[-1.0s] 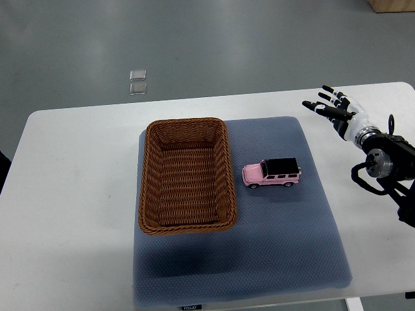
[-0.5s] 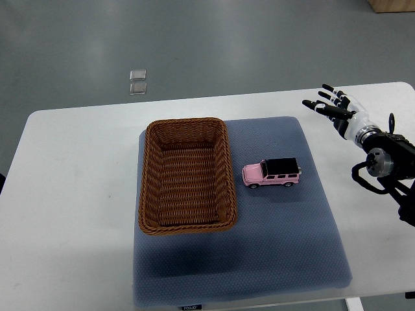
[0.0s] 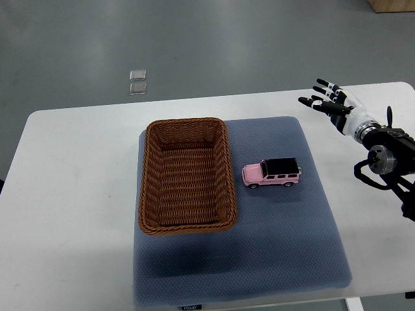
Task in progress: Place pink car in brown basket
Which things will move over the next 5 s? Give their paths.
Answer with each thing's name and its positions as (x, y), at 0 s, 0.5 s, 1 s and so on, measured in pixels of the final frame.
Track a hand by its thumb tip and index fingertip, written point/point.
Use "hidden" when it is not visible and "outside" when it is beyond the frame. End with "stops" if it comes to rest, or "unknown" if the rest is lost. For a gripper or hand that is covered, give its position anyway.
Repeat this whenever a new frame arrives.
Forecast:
pink toy car: (272, 173) (272, 173) (272, 173) (272, 173) (272, 173) (272, 173) (272, 173) (272, 171) (274, 165) (258, 122) (202, 130)
five-fingered robot hand: (311, 106)/(299, 99) (292, 93)/(300, 81) (284, 98)/(281, 59) (286, 128)/(268, 85) (288, 151)/(259, 112) (285, 168)/(248, 133) (284, 179)/(256, 143) (286, 182)/(261, 151) (285, 175)/(262, 152) (271, 133)/(248, 106) (216, 140)/(190, 115)

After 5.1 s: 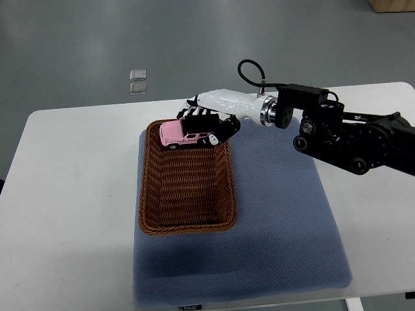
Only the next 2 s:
pink toy car: (190, 132) (188, 148) (187, 163) stops
five-fingered robot hand: (204, 141)/(178, 117) (209, 139)/(186, 109) (223, 108)/(210, 67) (263, 105)/(250, 83) (296, 103)/(283, 97)

